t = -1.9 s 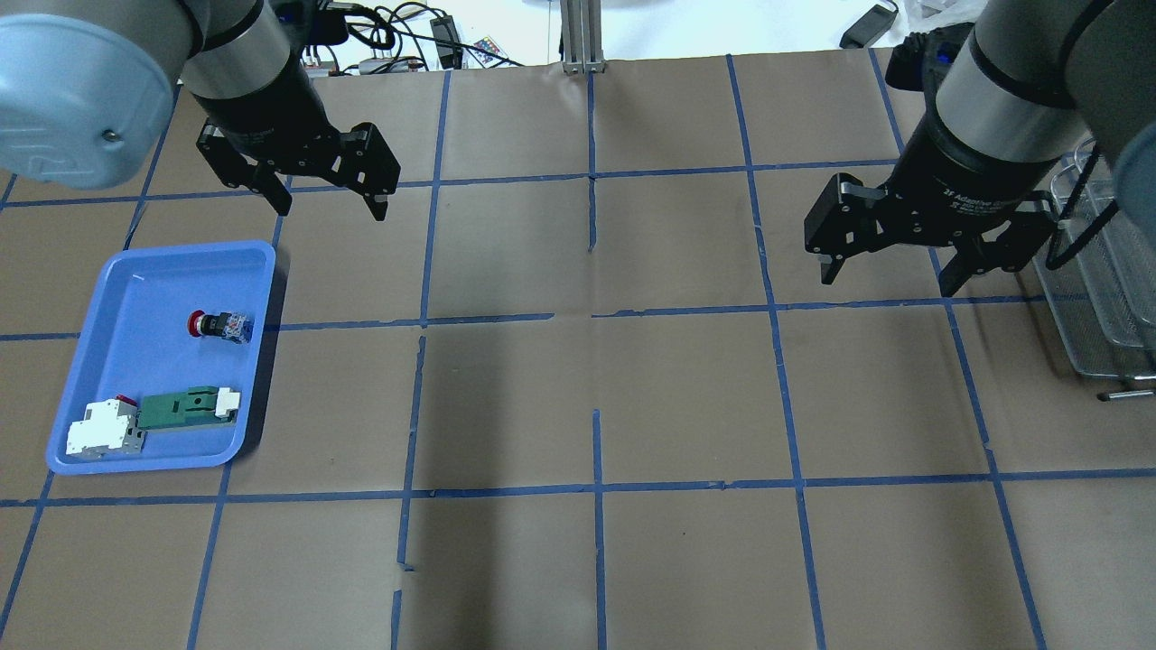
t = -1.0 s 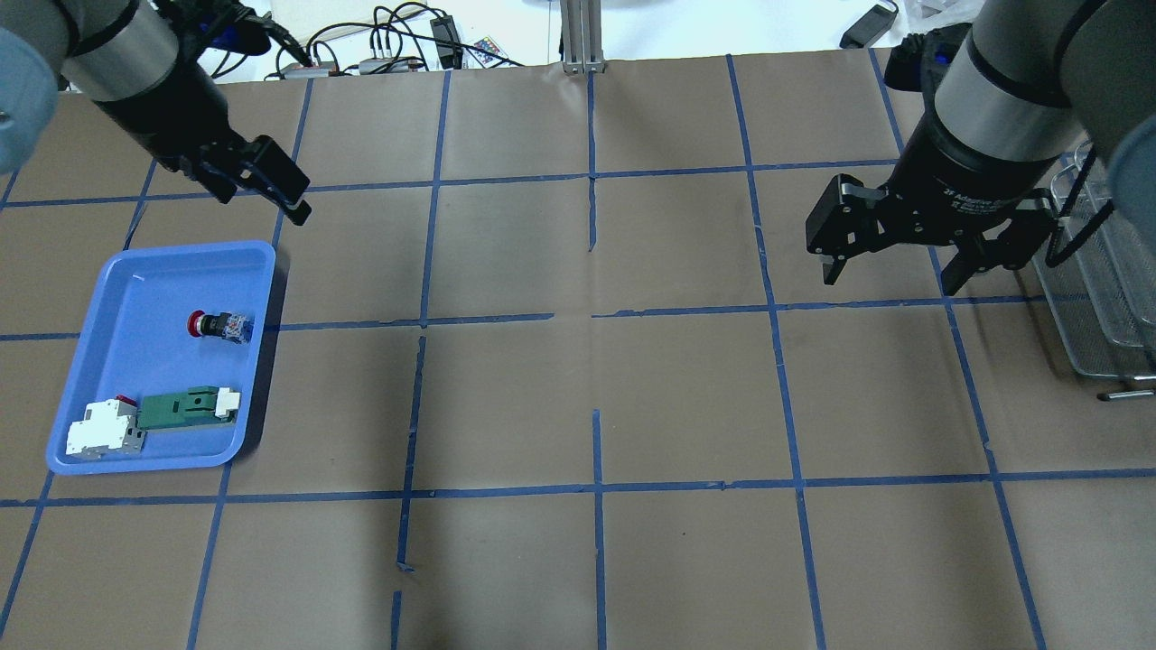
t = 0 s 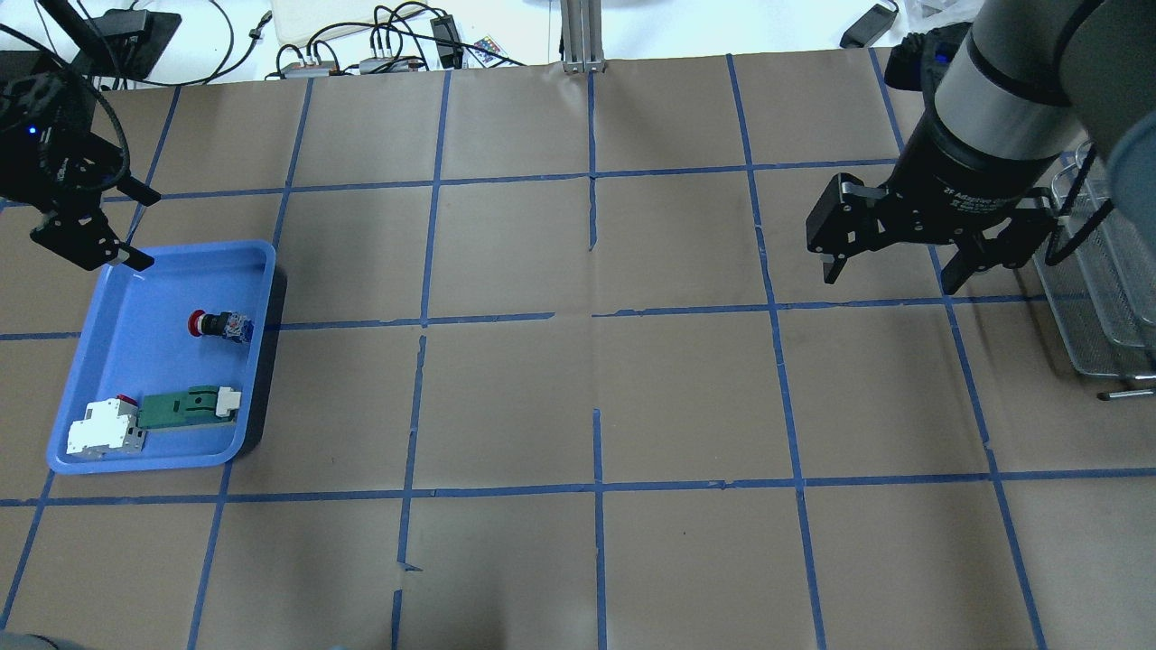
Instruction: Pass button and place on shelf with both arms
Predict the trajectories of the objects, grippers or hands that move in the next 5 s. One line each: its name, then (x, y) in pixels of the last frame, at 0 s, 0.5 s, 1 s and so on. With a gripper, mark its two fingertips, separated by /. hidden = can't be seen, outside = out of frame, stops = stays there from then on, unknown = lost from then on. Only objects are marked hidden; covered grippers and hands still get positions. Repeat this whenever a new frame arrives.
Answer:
red push button: (220, 325) (220, 325) (220, 325) (220, 325) (217, 323) (231, 302) (278, 267) (383, 215) (514, 189) (627, 195) (688, 220)
robot's left gripper: (155, 205)/(148, 264) (172, 253)/(147, 310) (201, 292)/(172, 346) (215, 303)/(192, 349) (212, 313)/(200, 337) (213, 297)/(202, 321) (262, 259)/(251, 284) (372, 209)/(363, 235) (506, 178)/(500, 207) (622, 185)/(620, 217) (673, 220)/(674, 254)
robot's right gripper: (833, 275)/(942, 285) (833, 275)/(942, 285) (833, 274)/(941, 284) (832, 273)/(941, 285) (833, 271)/(940, 276) (845, 287)/(929, 245) (856, 265)/(952, 242) (857, 232)/(960, 267) (873, 208)/(951, 279) (888, 182)/(942, 268) (885, 140)/(925, 231)

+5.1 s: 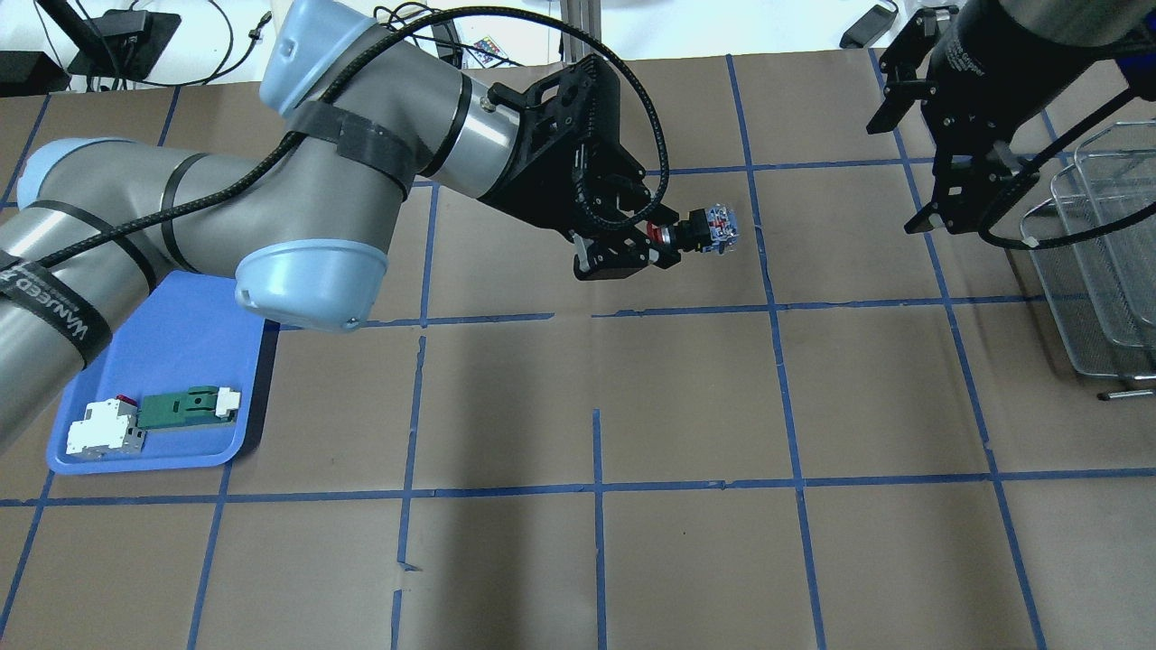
robot's left gripper: (675, 225)/(677, 260) (680, 218)/(684, 252) (681, 211)/(685, 246) (680, 210)/(684, 245) (681, 207)/(686, 242) (681, 207)/(686, 242) (681, 207)/(686, 242) (683, 207)/(688, 242) (683, 208)/(689, 243) (683, 209)/(688, 244) (677, 197)/(687, 245)
robot's right gripper: (881, 136)/(917, 227) (854, 152)/(883, 240) (823, 159)/(856, 247) (802, 164)/(835, 254) (783, 164)/(811, 252) (753, 165)/(781, 252) (737, 169)/(765, 254) (719, 171)/(748, 253) (720, 184)/(745, 251) (721, 203)/(734, 240) (721, 201)/(734, 238)

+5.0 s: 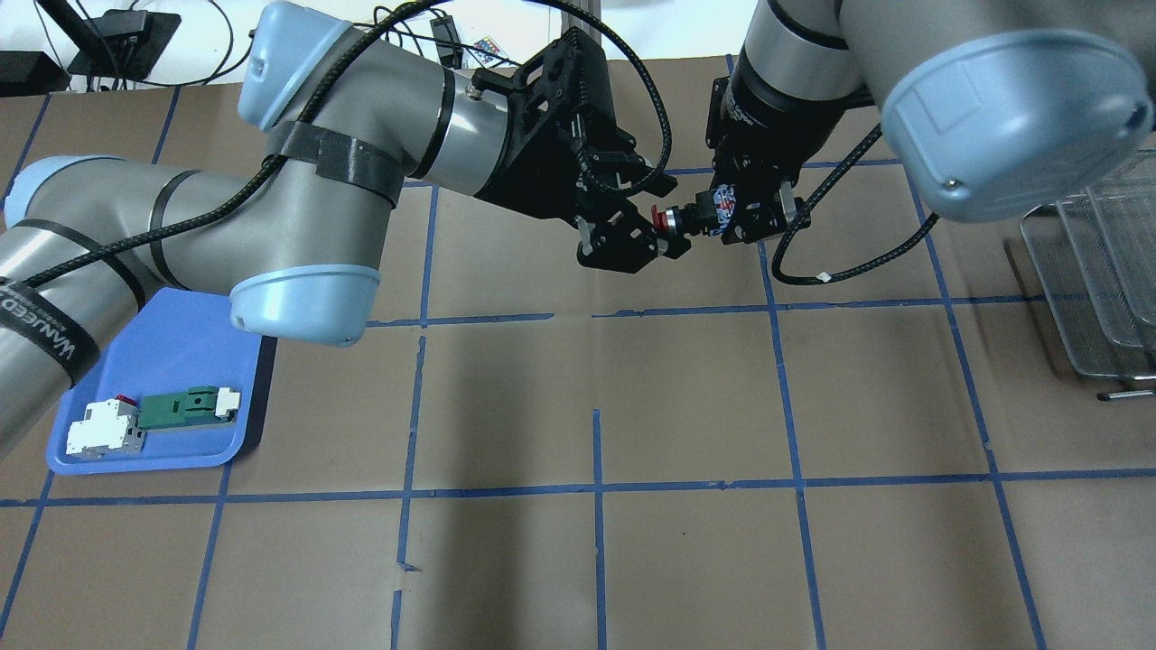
red push button: (699, 215) (716, 208) (786, 190) (935, 169) (1094, 190) (1130, 210) (1145, 229) (1154, 242) stops
robot's left gripper: (678, 200)/(688, 243) (647, 174)/(670, 250) (557, 184)/(588, 249) (393, 182)/(441, 229) (285, 189)/(350, 222) (262, 205)/(338, 222) (278, 231)/(360, 232) (264, 241)/(350, 239) (253, 250)/(342, 242) stops
robot's right gripper: (721, 202)/(734, 238) (730, 196)/(744, 232) (796, 175)/(813, 209) (941, 152)/(964, 185) (1111, 166)/(1141, 198) outside outside outside outside (984, 153)/(1086, 184) (885, 220)/(990, 218)

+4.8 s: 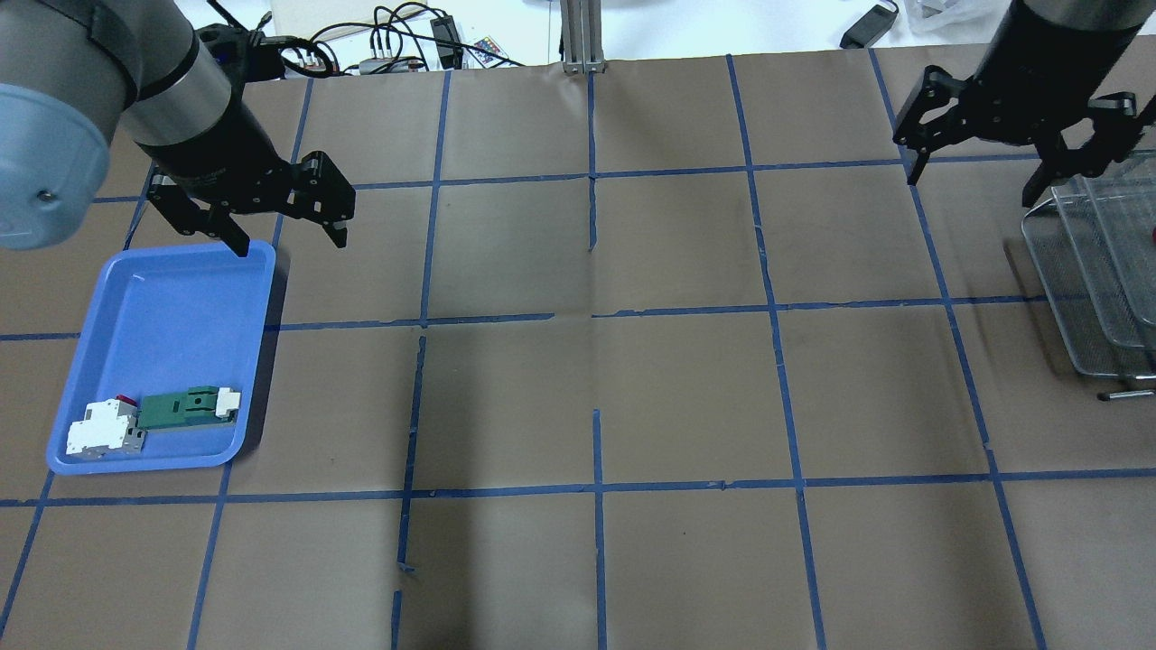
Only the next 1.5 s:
robot's right gripper: (899, 197)/(1006, 208) (860, 251)/(967, 245) (815, 281)/(921, 275) (808, 280)/(912, 280)

